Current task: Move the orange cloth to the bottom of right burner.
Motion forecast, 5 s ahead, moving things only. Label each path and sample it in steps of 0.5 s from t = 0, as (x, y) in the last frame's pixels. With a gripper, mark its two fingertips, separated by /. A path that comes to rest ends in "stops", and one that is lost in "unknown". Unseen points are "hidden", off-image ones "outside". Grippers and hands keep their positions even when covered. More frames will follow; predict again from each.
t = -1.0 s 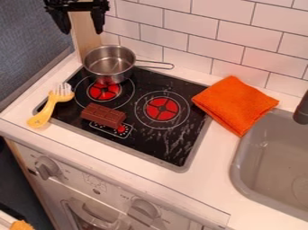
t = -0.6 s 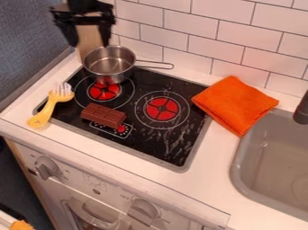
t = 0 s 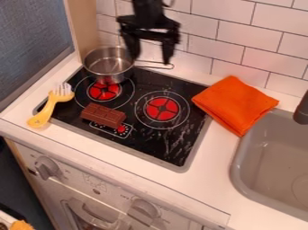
orange cloth: (235, 104) (235, 104) (235, 104) (227, 108) (219, 111) (207, 122) (196, 135) (189, 141) (185, 141) (176, 141) (166, 141)
black robot gripper: (134, 59)/(167, 64) (190, 67)/(220, 77) (216, 88)/(243, 101) (204, 96)/(231, 110) (192, 103)/(218, 118) (178, 120)/(205, 136) (165, 137)/(194, 155) (158, 145)/(189, 164) (159, 134)/(191, 150) (160, 114)/(194, 127) (160, 93)/(198, 103)

